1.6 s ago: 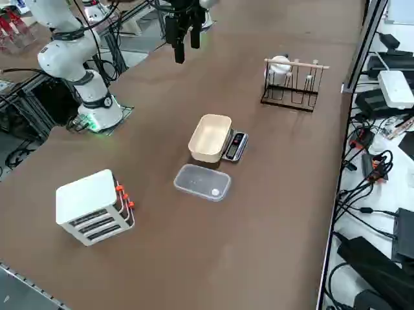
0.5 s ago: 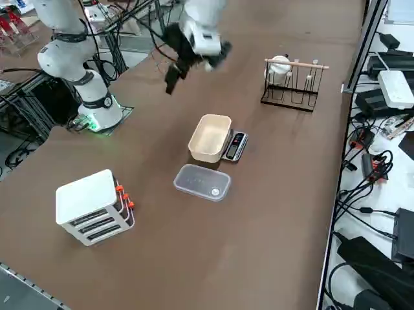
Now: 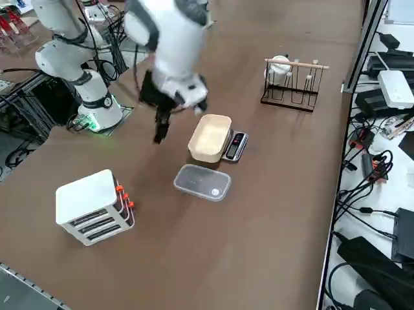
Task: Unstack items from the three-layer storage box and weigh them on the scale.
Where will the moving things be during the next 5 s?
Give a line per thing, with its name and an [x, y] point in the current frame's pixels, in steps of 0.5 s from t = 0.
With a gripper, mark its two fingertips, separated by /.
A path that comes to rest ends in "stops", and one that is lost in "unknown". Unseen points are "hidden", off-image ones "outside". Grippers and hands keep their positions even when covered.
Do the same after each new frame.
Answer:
top translucent drawer with orange handle: [97, 196] [97, 196] [97, 196] [97, 196] [97, 196] [97, 196] [97, 196] [104, 192] [116, 187] [124, 184] [133, 180]
brown ginger root: hidden hidden hidden hidden hidden hidden hidden hidden [118, 190] [125, 187] [131, 184]
gripper: [157, 141]/[159, 118] [127, 183]/[124, 161] [122, 193]/[121, 181] [124, 193]/[122, 182] [122, 196]/[119, 185] [121, 194]/[120, 188] [122, 192]/[121, 190] [127, 190]/[126, 187] [149, 178]/[148, 175] [158, 177]/[156, 170] [156, 169]/[154, 147]

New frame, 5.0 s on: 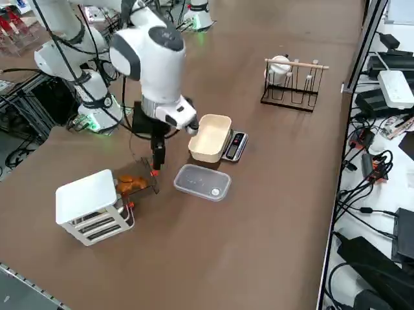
brown ginger root: [131, 184] [131, 184] [131, 184] [131, 184] [131, 185] [140, 172] [148, 159] [165, 149] [188, 142] [212, 136] [212, 136]
gripper: [156, 169]/[154, 147] [130, 171]/[135, 154] [131, 185]/[136, 168] [130, 193]/[136, 177] [131, 192]/[135, 180] [136, 188]/[139, 179] [148, 171]/[152, 162] [173, 140]/[177, 132] [205, 130]/[210, 123] [209, 134]/[219, 120] [195, 140]/[202, 128]

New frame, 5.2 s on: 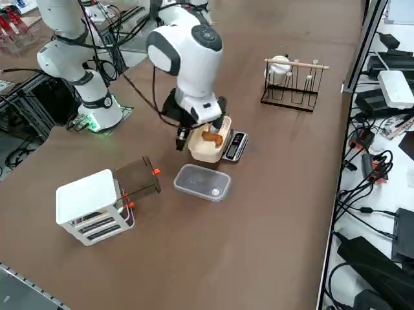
top translucent drawer with orange handle: [134, 180] [133, 180] [131, 181] [117, 187] [103, 193] [100, 194] [98, 195] stops
gripper: [180, 148]/[182, 143] [158, 173]/[158, 172] [157, 173]/[157, 173] [137, 184]/[137, 183] [126, 188]/[126, 187] [119, 190]/[119, 190] [120, 189]/[120, 188] [137, 173]/[137, 168] [139, 196]/[138, 181] [126, 203]/[126, 187] [126, 204]/[126, 191]

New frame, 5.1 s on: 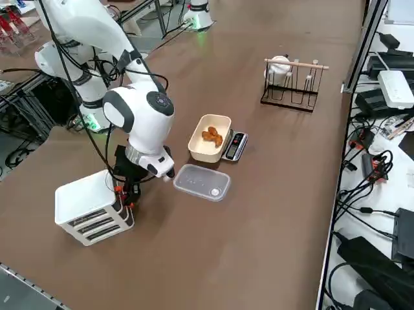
middle translucent drawer with orange handle: [103, 204] [108, 202] [113, 200] [118, 198] [125, 196] [131, 193] [137, 191] stops
pale garlic bulb: hidden hidden hidden [123, 199] [128, 197] [134, 195] [139, 192] stops
gripper: [126, 204]/[126, 192] [126, 200]/[126, 198] [127, 200]/[127, 197] [143, 192]/[143, 191] [157, 185]/[157, 184] [161, 186]/[160, 180] [159, 179]/[158, 158] [137, 192]/[139, 173] [135, 200]/[136, 182] [132, 206]/[135, 188] [134, 202]/[135, 190]

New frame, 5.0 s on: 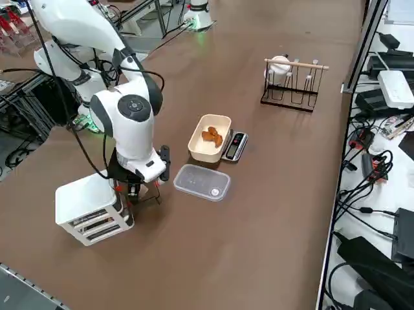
middle translucent drawer with orange handle: [137, 191] [137, 191] [137, 191] [137, 191] [137, 191] [137, 191] [135, 191] [127, 195] [118, 198] [113, 200] [108, 202]
pale garlic bulb: [138, 191] [156, 163] [173, 136] [208, 120] [212, 134] [213, 144] [212, 147] stops
gripper: [134, 202]/[135, 190] [137, 185]/[138, 173] [169, 146]/[171, 134] [204, 128]/[208, 115] [199, 134]/[207, 114] [166, 148]/[168, 141] [161, 165]/[161, 164] [160, 174]/[160, 174] [144, 185]/[144, 184] [126, 193]/[126, 193] [125, 190]/[125, 189]

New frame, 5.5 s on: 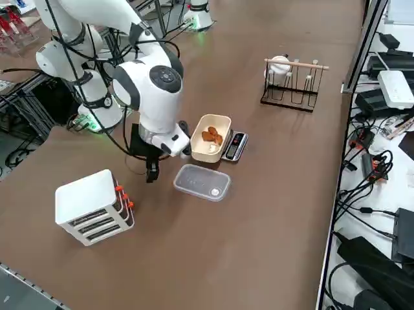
bottom translucent drawer with orange handle: [109, 212] [109, 212] [109, 212] [109, 212] [111, 211] [114, 210] [118, 209] [131, 205] [140, 202] stops
gripper: [149, 181]/[148, 168] [143, 203]/[142, 191] [133, 211]/[133, 199] [132, 212]/[131, 201] [131, 208]/[131, 206] [132, 208]/[132, 206] [141, 204]/[140, 203] [160, 197]/[160, 195] [163, 196]/[163, 194] [168, 192]/[164, 174] [144, 194]/[146, 171]

